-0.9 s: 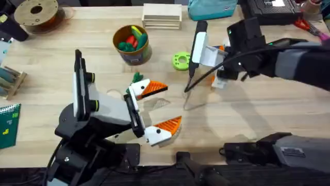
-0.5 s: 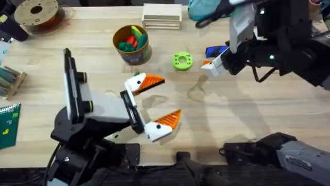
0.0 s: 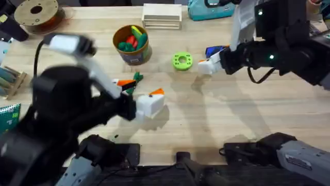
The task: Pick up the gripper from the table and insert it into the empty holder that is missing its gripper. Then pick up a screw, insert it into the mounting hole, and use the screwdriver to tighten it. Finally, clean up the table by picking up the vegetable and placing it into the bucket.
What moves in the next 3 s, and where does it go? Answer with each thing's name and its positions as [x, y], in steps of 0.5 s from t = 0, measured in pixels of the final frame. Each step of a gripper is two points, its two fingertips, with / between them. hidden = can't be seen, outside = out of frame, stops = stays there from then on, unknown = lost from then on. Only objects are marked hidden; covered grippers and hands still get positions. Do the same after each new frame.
green toy vegetable: [133, 84] hidden hidden [136, 85] [136, 69] [136, 54] [136, 41]
left gripper: [136, 81]/[162, 89] [137, 86]/[160, 92] [136, 84]/[152, 89] [134, 83]/[144, 86] [134, 67]/[143, 69] [133, 51]/[142, 53] [133, 38]/[141, 40]

